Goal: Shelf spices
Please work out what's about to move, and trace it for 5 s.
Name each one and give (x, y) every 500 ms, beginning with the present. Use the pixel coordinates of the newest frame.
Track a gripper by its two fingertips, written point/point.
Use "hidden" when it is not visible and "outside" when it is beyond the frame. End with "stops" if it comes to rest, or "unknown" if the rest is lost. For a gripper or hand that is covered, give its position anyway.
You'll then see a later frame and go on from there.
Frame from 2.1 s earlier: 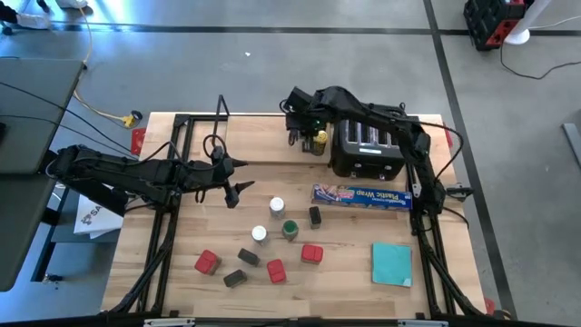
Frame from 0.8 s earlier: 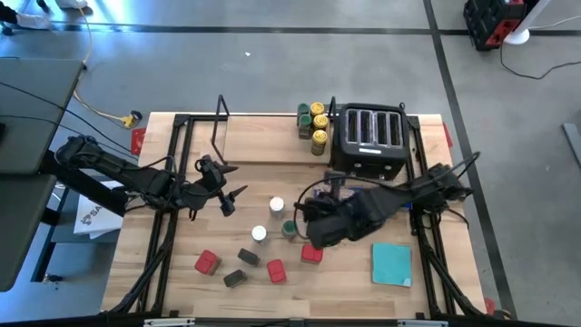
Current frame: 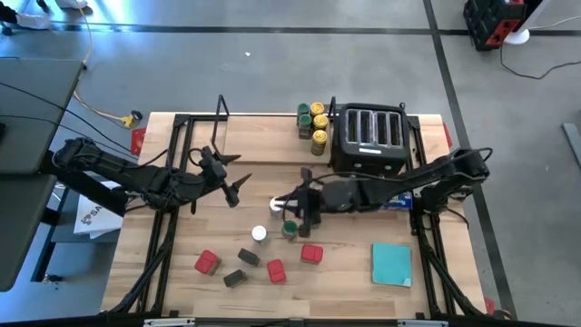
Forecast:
green-lidded spice jar: (290, 231) (290, 231) (290, 231) (290, 231) (290, 231) (291, 229) (294, 201) (299, 162) (300, 149) hidden hidden
robot's right gripper: (275, 205)/(275, 200) (286, 233)/(291, 213) (286, 229)/(294, 210) (284, 232)/(291, 213) (281, 239)/(287, 220) (284, 233)/(290, 217) (283, 220)/(287, 208) (292, 162)/(294, 151) (291, 151)/(292, 140) (292, 151)/(293, 138) (294, 147)/(295, 134)

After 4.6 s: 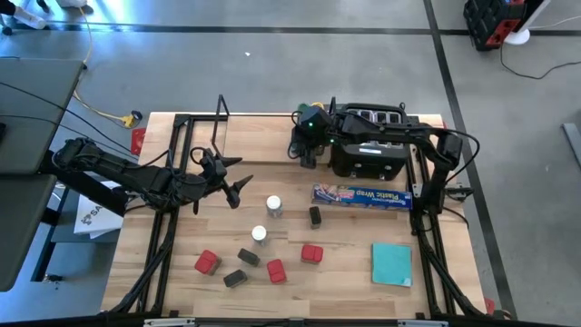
robot's left gripper: (242, 159)/(253, 175) (243, 160)/(253, 177) (243, 160)/(253, 177) (242, 157)/(253, 173) (251, 145)/(260, 162) (254, 136)/(261, 153) (261, 136)/(268, 153) stops
robot's right gripper: (292, 151)/(293, 138) (295, 146)/(296, 132) (297, 142)/(298, 125) (295, 138)/(299, 127) (292, 136)/(294, 132) (289, 138)/(290, 134) (287, 138)/(288, 134) (298, 135)/(299, 131) (298, 137)/(299, 133) (300, 137)/(301, 133) (303, 128)/(303, 124)

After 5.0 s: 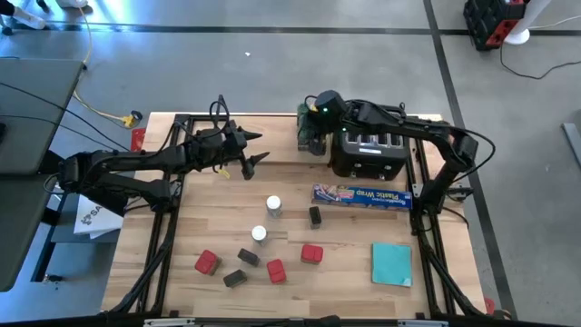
robot's left gripper: (262, 135)/(269, 152) (265, 146)/(270, 163) (257, 172)/(262, 191) (253, 176)/(259, 195) stops
robot's right gripper: (302, 129)/(303, 125) (280, 163)/(280, 159) (285, 211)/(285, 207) (293, 209)/(294, 205) (292, 198)/(293, 194) (290, 196)/(292, 192) (271, 206)/(276, 190) (264, 206)/(270, 191) (270, 207)/(276, 194) (271, 208)/(272, 197) (271, 205)/(272, 191)

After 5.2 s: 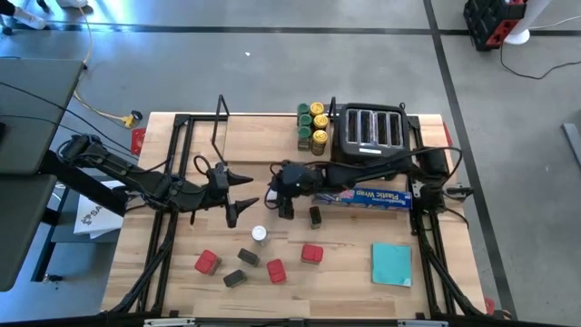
robot's left gripper: (253, 180)/(259, 198) (252, 179)/(259, 197) (252, 172)/(260, 189) (266, 183)/(270, 200) (273, 184)/(275, 202) (278, 186)/(280, 203) (267, 180)/(269, 198) (270, 191)/(273, 208) (277, 193)/(282, 209) (279, 195)/(283, 209) (280, 196)/(283, 207)
robot's right gripper: (266, 201)/(267, 186) (295, 195)/(297, 178) (324, 193)/(330, 176) (330, 191)/(338, 176) stops

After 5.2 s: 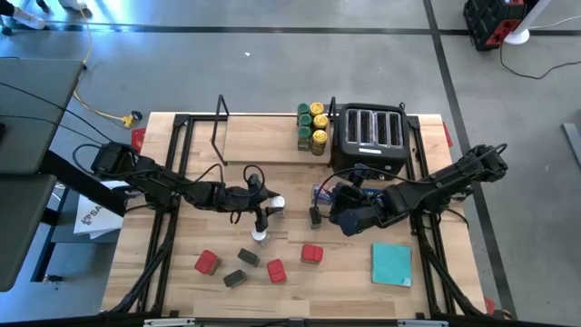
white-lidded spice jar: (278, 206) (280, 207) (281, 206) (281, 193) (280, 142) (288, 120) stops
robot's left gripper: (280, 196)/(283, 208) (282, 196)/(285, 207) (282, 197)/(285, 208) (284, 186)/(287, 197) (283, 127)/(286, 138) (291, 109)/(294, 118) (290, 106)/(294, 115) (291, 105)/(295, 118) (287, 94)/(292, 108) (270, 91)/(275, 107) (242, 90)/(248, 109)

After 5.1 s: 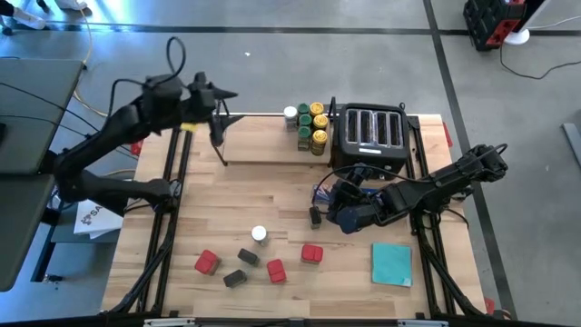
white-lidded spice jar: (260, 236) (260, 236) (260, 236) (260, 236) (260, 236) (260, 236) (260, 236) (264, 227) (264, 226) stops
robot's left gripper: (238, 96)/(244, 116) (238, 132)/(243, 150) (237, 147)/(241, 166) (239, 163)/(241, 184) (245, 177)/(246, 196) (250, 190)/(252, 209) (250, 184)/(254, 202) stops
robot's right gripper: (325, 189)/(334, 174) (325, 189)/(334, 174) (323, 189)/(332, 174) (318, 196)/(326, 181) (279, 217)/(281, 199) (255, 240)/(256, 222) (254, 239)/(256, 223) (261, 228)/(262, 211) (260, 232)/(261, 216) (260, 232)/(261, 216) (259, 224)/(260, 212)

